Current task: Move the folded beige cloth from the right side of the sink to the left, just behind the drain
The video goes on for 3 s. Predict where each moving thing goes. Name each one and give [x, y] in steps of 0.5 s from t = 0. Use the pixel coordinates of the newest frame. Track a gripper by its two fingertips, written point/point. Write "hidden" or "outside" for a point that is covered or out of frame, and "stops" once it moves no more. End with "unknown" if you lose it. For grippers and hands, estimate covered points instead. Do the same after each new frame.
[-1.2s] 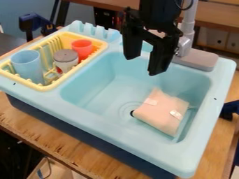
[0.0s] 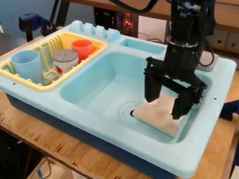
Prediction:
folded beige cloth: [162, 112] [162, 112] [160, 110] [157, 103] [146, 98] [129, 95] [129, 95]
black robot gripper: [150, 101]/[177, 117] [148, 104]/[175, 121] [146, 103]/[171, 120] [142, 94]/[164, 113] [129, 84]/[150, 103] [109, 71]/[131, 89] [115, 67]/[137, 85]

